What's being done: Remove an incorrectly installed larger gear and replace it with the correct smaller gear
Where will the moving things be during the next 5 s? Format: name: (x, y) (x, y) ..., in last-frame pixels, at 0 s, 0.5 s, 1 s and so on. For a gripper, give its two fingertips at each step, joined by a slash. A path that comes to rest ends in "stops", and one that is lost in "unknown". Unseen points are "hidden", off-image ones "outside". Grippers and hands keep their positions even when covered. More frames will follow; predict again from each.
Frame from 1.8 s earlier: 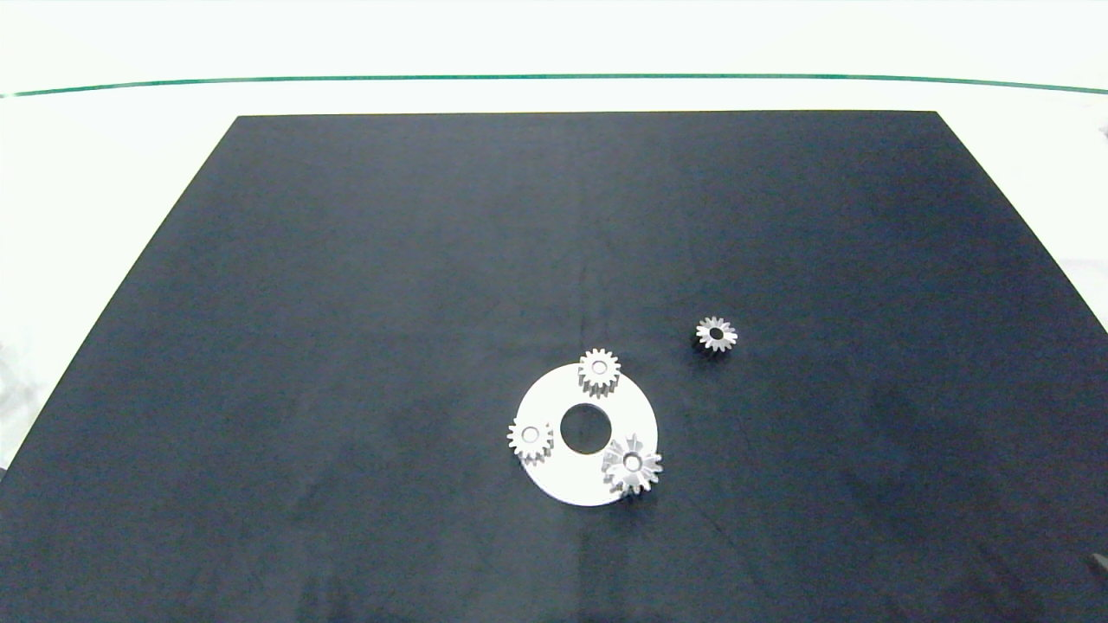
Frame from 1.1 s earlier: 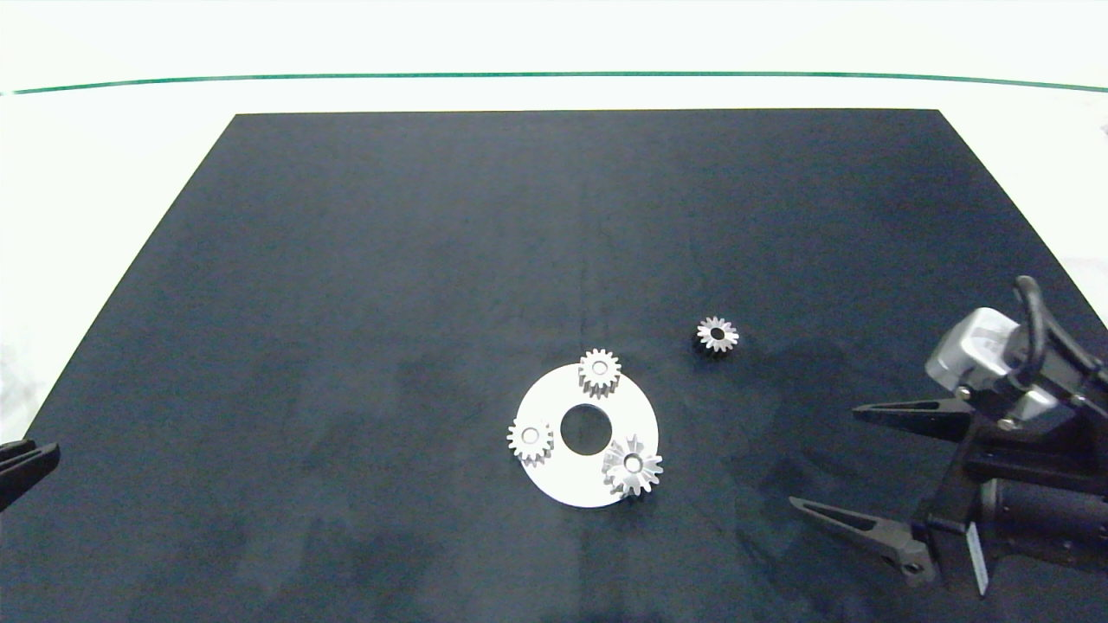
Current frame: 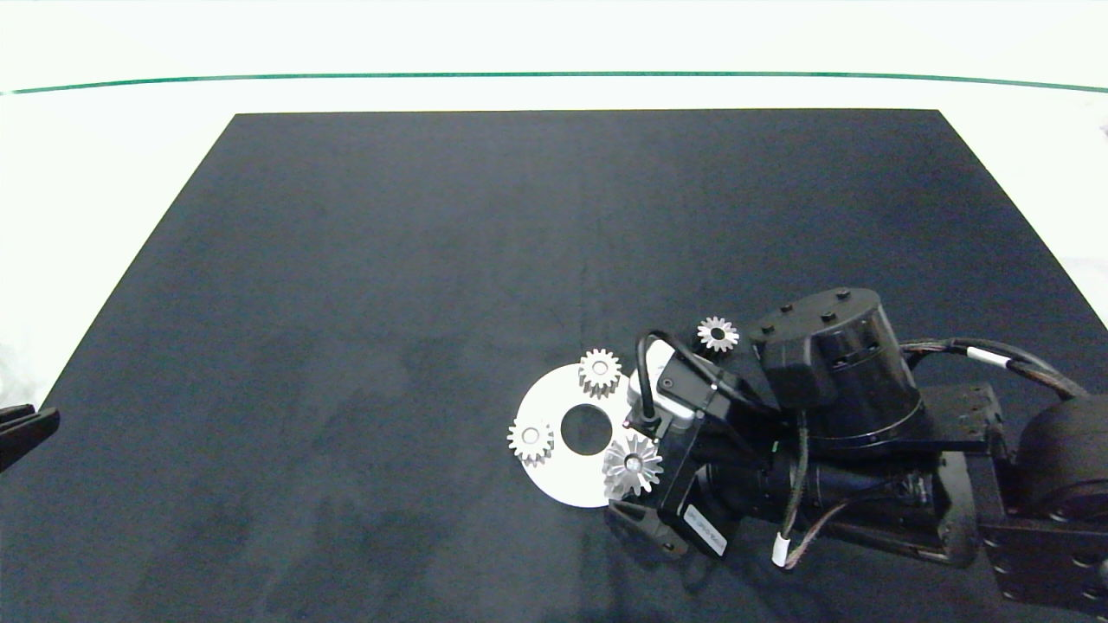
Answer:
robot's right gripper: (613, 496)/(667, 402) (584, 504)/(636, 410) (585, 501)/(631, 416) (592, 489)/(631, 420) (593, 481)/(623, 427) (596, 475)/(618, 435) (600, 470)/(615, 443) (600, 466)/(615, 440) (598, 454)/(614, 428) (603, 454)/(619, 425) (623, 463)/(639, 433)

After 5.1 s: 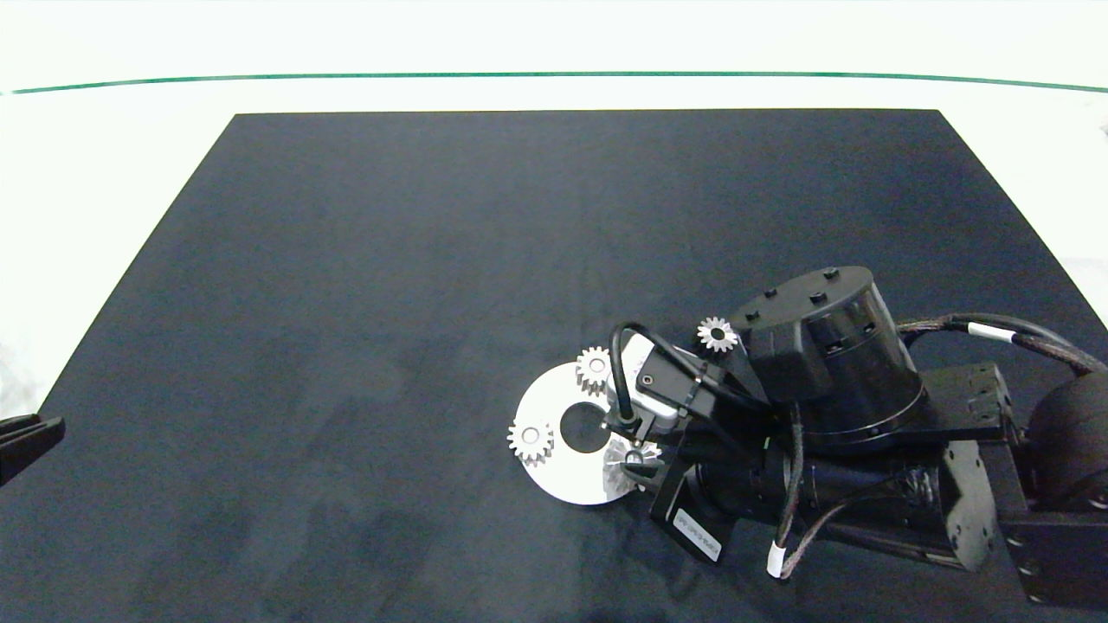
robot's right gripper: (624, 461)/(639, 432) (602, 503)/(659, 404) (600, 512)/(667, 421) (591, 517)/(667, 436) (576, 493)/(657, 427) (582, 480)/(656, 424) (586, 477)/(647, 431) (590, 471)/(639, 435) (597, 467)/(633, 440) stops

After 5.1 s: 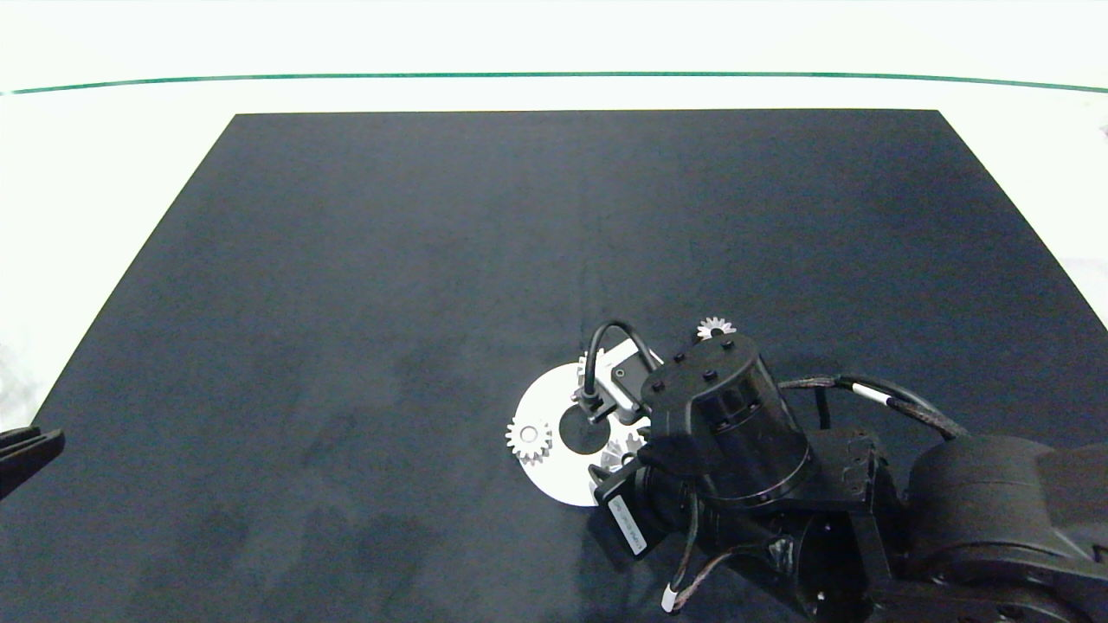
robot's right gripper: (600, 459)/(632, 435) (602, 464)/(634, 439) (575, 486)/(659, 421) (570, 482)/(657, 422) (571, 489)/(657, 429) (573, 494)/(655, 434) (575, 493)/(653, 436) (579, 490)/(649, 439) (587, 484)/(643, 441) (595, 480)/(638, 446) (602, 475)/(631, 450)

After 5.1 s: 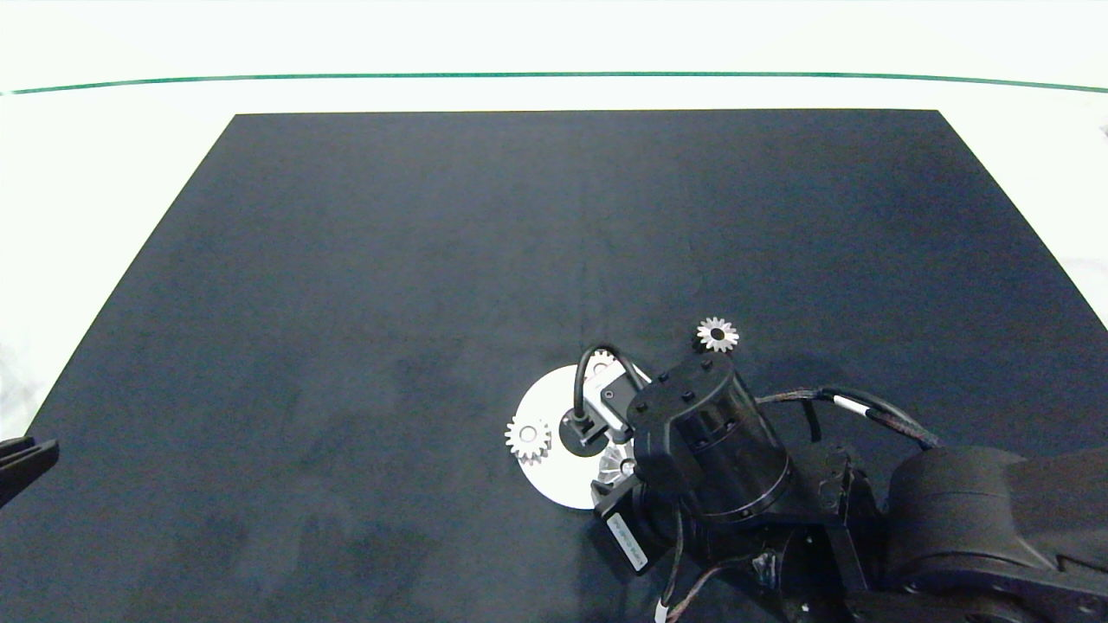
large silver gear: (627, 467) (626, 467) (629, 458) (638, 444) (713, 415) (804, 399) (817, 406) (824, 414) (824, 427) stops
robot's right gripper: (603, 474)/(630, 451) (609, 469)/(625, 456) (607, 460)/(620, 449) (617, 448)/(631, 437) (687, 421)/(702, 410) (779, 397)/(795, 389) (811, 399)/(826, 394) (808, 412)/(824, 407) (768, 431)/(859, 399) (768, 429)/(859, 397) (761, 385)/(850, 346)

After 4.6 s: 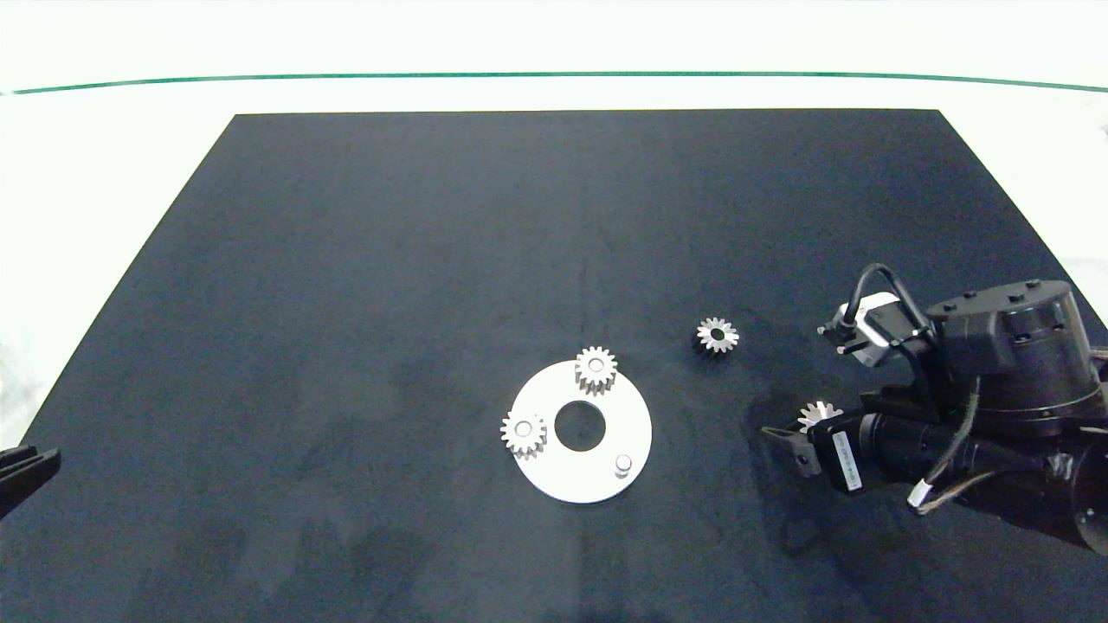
robot's right gripper: (769, 426)/(861, 394) (755, 382)/(843, 342) (726, 353)/(808, 314) (697, 356)/(772, 319) (684, 351)/(757, 318) (680, 343)/(751, 312) (683, 343)/(745, 316) (690, 341)/(740, 318) (694, 338)/(734, 319) (699, 336)/(727, 323) (704, 335)/(722, 327)

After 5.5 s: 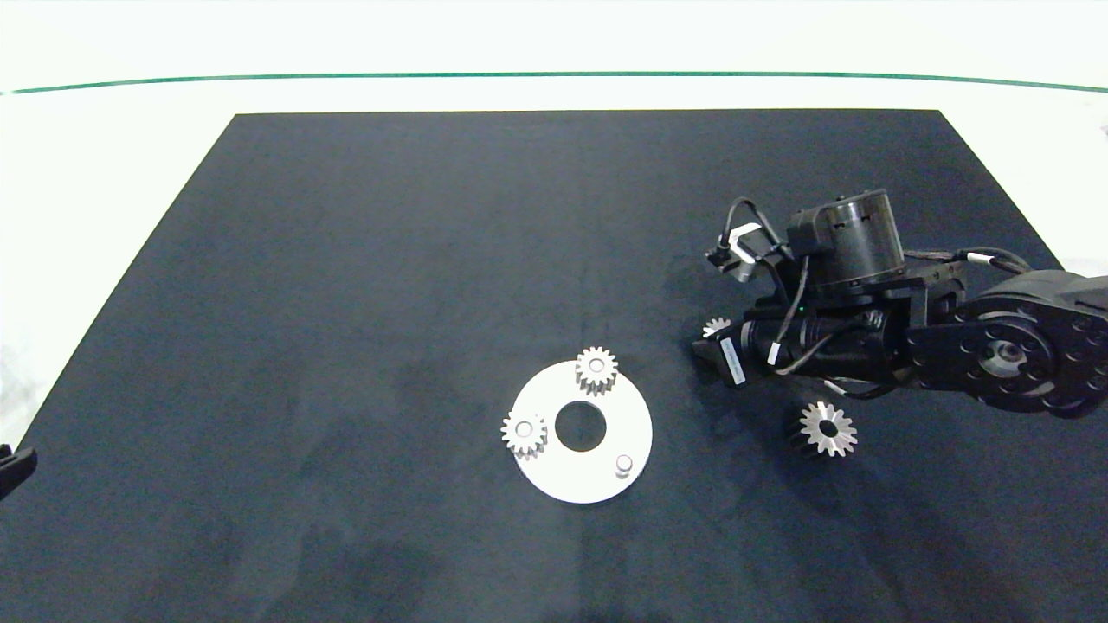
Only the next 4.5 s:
small silver gear: (720, 336) (725, 331) (696, 360) (668, 395) (656, 436) (643, 455) (631, 453) (627, 459) stops
robot's right gripper: (709, 337)/(719, 332) (713, 329)/(723, 324) (676, 347)/(687, 340) (650, 399)/(661, 389) (641, 436)/(651, 425) (631, 458)/(641, 446) (613, 456)/(623, 445) (611, 462)/(621, 450) (575, 494)/(647, 414) (602, 470)/(682, 392)

